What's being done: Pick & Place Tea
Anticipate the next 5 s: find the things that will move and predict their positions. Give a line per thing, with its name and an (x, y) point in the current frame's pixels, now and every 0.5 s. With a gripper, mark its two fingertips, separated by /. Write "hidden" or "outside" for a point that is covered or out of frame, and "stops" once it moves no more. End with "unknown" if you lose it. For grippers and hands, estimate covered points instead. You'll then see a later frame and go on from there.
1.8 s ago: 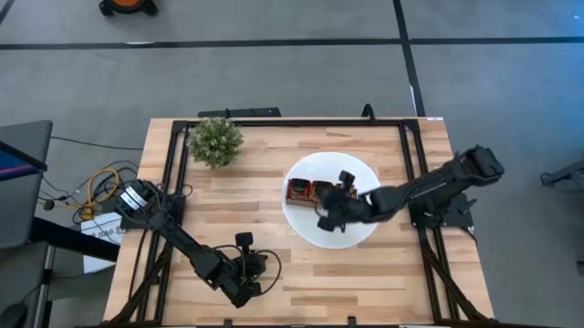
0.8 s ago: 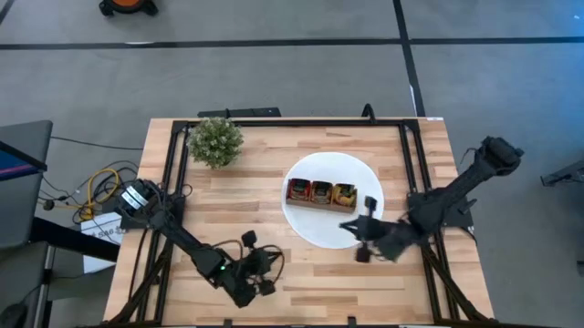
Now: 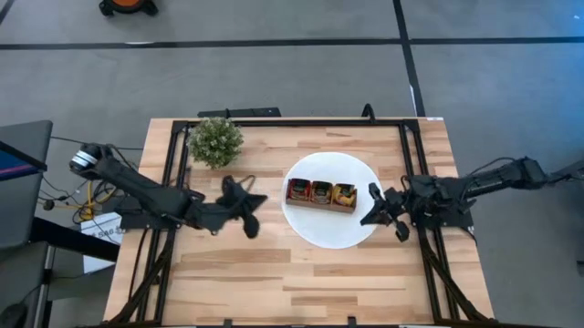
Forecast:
robot's left gripper: (271, 199)/(271, 199) (239, 185)/(239, 185) (228, 182)/(228, 182) (215, 188)/(215, 188) (215, 196)/(215, 196) (230, 214)/(230, 214) (237, 189)/(237, 189) (224, 174)/(224, 174) stops
robot's right gripper: (361, 225)/(361, 225) (368, 225)/(368, 225) (379, 225)/(379, 225) (371, 205)/(371, 205) (371, 205)/(371, 205) (371, 204)/(371, 204) (371, 204)/(371, 204) (371, 204)/(371, 204) (371, 204)/(371, 204) (367, 192)/(367, 192) (367, 194)/(367, 194)

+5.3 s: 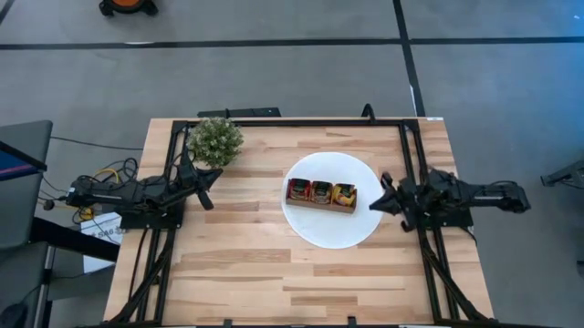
robot's left gripper: (222, 171)/(222, 171) (222, 171)/(222, 171) (222, 171)/(222, 171) (222, 171)/(222, 171) (222, 171)/(222, 171) (219, 163)/(219, 163) (215, 157)/(215, 157) stops
robot's right gripper: (369, 206)/(369, 206) (373, 218)/(373, 218) stops

